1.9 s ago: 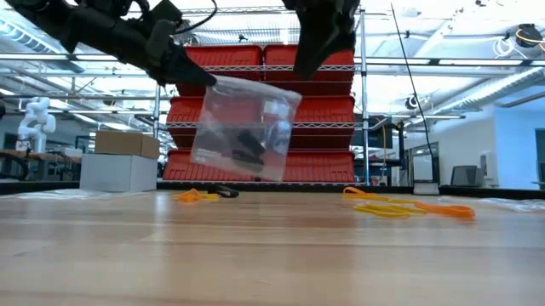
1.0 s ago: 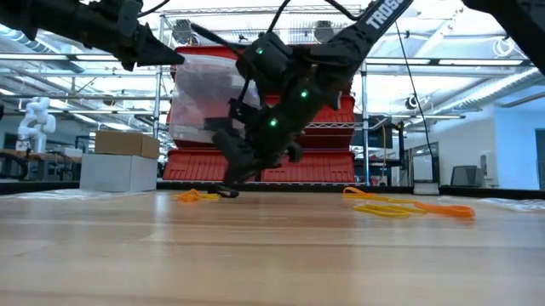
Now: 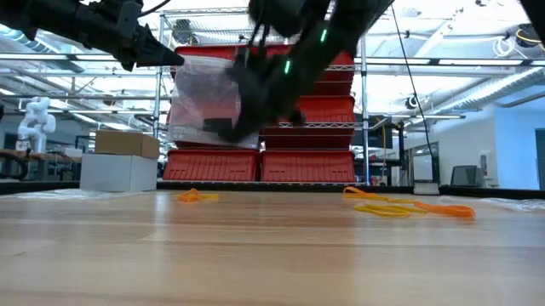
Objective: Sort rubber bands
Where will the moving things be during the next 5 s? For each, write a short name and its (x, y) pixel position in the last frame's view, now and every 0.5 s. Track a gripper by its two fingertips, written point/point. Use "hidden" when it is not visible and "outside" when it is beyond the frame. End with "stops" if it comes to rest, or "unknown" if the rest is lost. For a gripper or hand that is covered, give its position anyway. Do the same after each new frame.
clear zip bag: (215, 102) (221, 113) (225, 108) (229, 118) (233, 128) (235, 136) (230, 133) (227, 132) (238, 131) stops
wide black rubber band: (224, 133) (220, 15) (233, 49) (237, 59) (241, 68) (244, 80) (246, 83) (244, 81) (216, 195) (219, 200) (220, 202)
wide black rubber band: (218, 124) (221, 137) (224, 132) (226, 143) (228, 155) (227, 165) (224, 162) (227, 160) (232, 161) stops
robot's left gripper: (181, 62)/(182, 62) (186, 70)/(186, 70) (188, 65)/(188, 65) (188, 65)/(188, 65) (194, 91)/(194, 91) (201, 87)/(201, 87) (199, 80)/(199, 80) (197, 78)/(197, 78) (197, 78)/(197, 78) (198, 80)/(198, 80) (201, 86)/(201, 86)
robot's right gripper: (230, 140)/(230, 140) (225, 23)/(225, 23) (238, 55)/(238, 55) (239, 68)/(239, 68) (258, 57)/(258, 57) (261, 71)/(261, 71) (260, 75)/(260, 75) (254, 63)/(258, 71) (249, 48)/(250, 51) (255, 55)/(256, 57) (227, 125)/(242, 137)

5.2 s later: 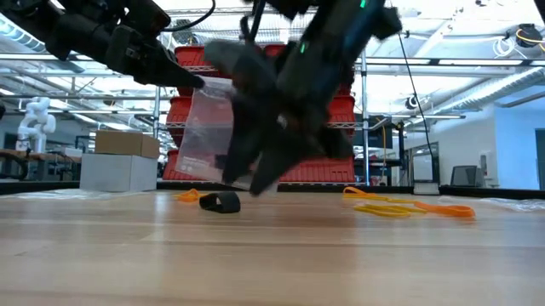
clear zip bag: (236, 134) (234, 136) (238, 133) (241, 129) (238, 131) (236, 134) (233, 136) (234, 141) (241, 139) (290, 167) (286, 177)
wide black rubber band: (220, 202) (220, 202) (232, 133) (245, 63) (243, 93) (241, 122) (239, 152) (243, 154) (247, 155) (299, 184) (297, 188)
wide black rubber band: (232, 163) (230, 167) (233, 162) (236, 156) (233, 160) (231, 164) (228, 167) (232, 171) (235, 167) (288, 190) (288, 192)
robot's left gripper: (201, 86)/(201, 86) (198, 90)/(198, 90) (201, 86)/(201, 86) (203, 81)/(203, 81) (206, 78)/(206, 78) (205, 75)/(205, 75) (200, 88)/(200, 88) (200, 96)/(200, 96) (218, 91)/(218, 91) (263, 123)/(262, 122) (268, 121)/(268, 113)
robot's right gripper: (228, 179)/(251, 190) (221, 207)/(232, 211) (221, 109)/(221, 109) (254, 67)/(254, 67) (252, 89)/(253, 89) (243, 75)/(254, 82) (293, 75)/(301, 82) (315, 129)/(323, 133) (344, 103)/(349, 107) (369, 103)/(379, 107) (332, 156)/(350, 165)

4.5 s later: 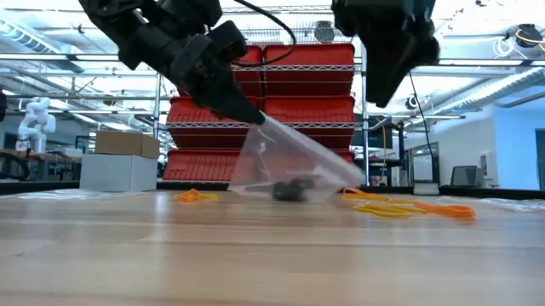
clear zip bag: (290, 167) (286, 177) (283, 187) (279, 196) (285, 196) (290, 196) (289, 196) (264, 197) (259, 196) (254, 195) (266, 195)
wide black rubber band: (299, 184) (297, 188) (295, 192) (294, 196) (298, 196) (302, 196) (301, 196) (278, 197) (274, 197) stops
robot's left gripper: (263, 123)/(262, 122) (268, 121)/(268, 113) (257, 124)/(256, 115) (221, 170)/(215, 166) (229, 199)/(227, 199) (258, 165)/(258, 165) (238, 127)/(238, 127) (211, 109)/(211, 109) (209, 102)/(209, 102) stops
robot's right gripper: (369, 103)/(379, 107) (332, 156)/(350, 165) (328, 166)/(328, 166) (335, 180)/(335, 180) (351, 189)/(351, 189) (338, 187)/(338, 187) (337, 201)/(337, 201) (242, 166)/(242, 166) (255, 172)/(255, 172) (268, 199)/(268, 199) (293, 196)/(293, 196)

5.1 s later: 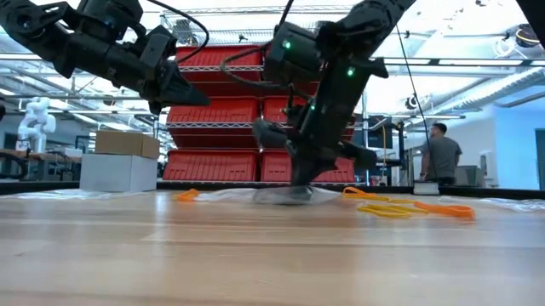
clear zip bag: (269, 196) (267, 195) (266, 195) (266, 195) (269, 161) (272, 121) (271, 62) (269, 46) (267, 39) (264, 33) (261, 35)
wide black rubber band: (272, 196) (278, 195) (282, 195) (282, 195) (280, 170) (276, 136) (267, 76) (264, 59) (260, 51) (255, 43) (251, 46)
wide black rubber band: (291, 195) (293, 194) (295, 193) (295, 193) (295, 170) (292, 138) (283, 79) (278, 65) (275, 58) (272, 52) (268, 55)
robot's left gripper: (209, 102)/(209, 102) (211, 96)/(211, 96) (207, 94)/(207, 94) (198, 100)/(198, 100) (200, 77)/(200, 77) (199, 54)/(199, 50) (202, 68)/(202, 56) (200, 62)/(202, 50) (215, 48)/(217, 35) (215, 40)/(216, 28) (214, 30)/(215, 27)
robot's right gripper: (292, 192)/(292, 192) (269, 153)/(271, 153) (271, 173)/(280, 181) (266, 189)/(276, 197) (258, 172)/(258, 172) (268, 69)/(268, 69) (277, 10)/(277, 10) outside outside stops

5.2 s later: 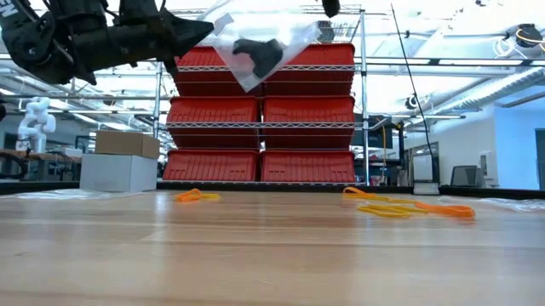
clear zip bag: (259, 36) (264, 95) (263, 108) (262, 121) (261, 133) (253, 140) (247, 145) (247, 148) (242, 152) (242, 160) (234, 180)
wide black rubber band: (248, 48) (241, 110) (239, 122) (238, 134) (236, 145) (229, 147) (224, 150) (227, 157) (226, 162) (228, 169) (226, 186)
wide black rubber band: (266, 57) (256, 124) (253, 137) (251, 149) (248, 162) (235, 165) (225, 169) (229, 175) (228, 177) (231, 181) (230, 188)
robot's left gripper: (215, 28)/(215, 28) (220, 76)/(220, 76) (223, 104)/(223, 104) (223, 103)/(223, 103) (224, 103)/(224, 103) (224, 103)/(224, 103) (224, 104)/(224, 104) (222, 112)/(222, 112) (217, 123)/(217, 123) (239, 130)/(244, 130) (225, 107)/(231, 106)
robot's right gripper: outside (289, 36)/(294, 43) (249, 60)/(253, 67) (215, 77)/(220, 82) (215, 86)/(216, 87) (240, 100)/(241, 100) (288, 114)/(288, 114) (301, 119)/(302, 119) (305, 115)/(307, 114) (304, 115)/(307, 114) (326, 126)/(329, 126)

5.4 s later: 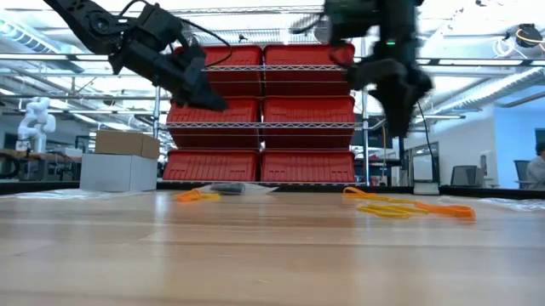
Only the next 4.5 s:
clear zip bag: (506, 203) (506, 203) (504, 203) (408, 150) (313, 97) (310, 96) (308, 95) (306, 98) (304, 104) (301, 111)
robot's left gripper: (222, 109)/(225, 105) (231, 96)/(233, 91) (233, 95)/(235, 90) (240, 82)/(240, 76) (255, 54)/(253, 45) (273, 42)/(269, 30) (272, 34)/(271, 32) (272, 37)/(272, 37) (272, 41)/(272, 41) (272, 47)/(272, 47)
robot's right gripper: (394, 138)/(404, 138) (454, 197)/(471, 192) (467, 200)/(468, 200) (386, 121)/(386, 121) (316, 45)/(316, 45) (313, 42)/(313, 42) (313, 41)/(313, 41) (289, 29)/(293, 36) (273, 44)/(276, 50) (287, 56)/(287, 57)

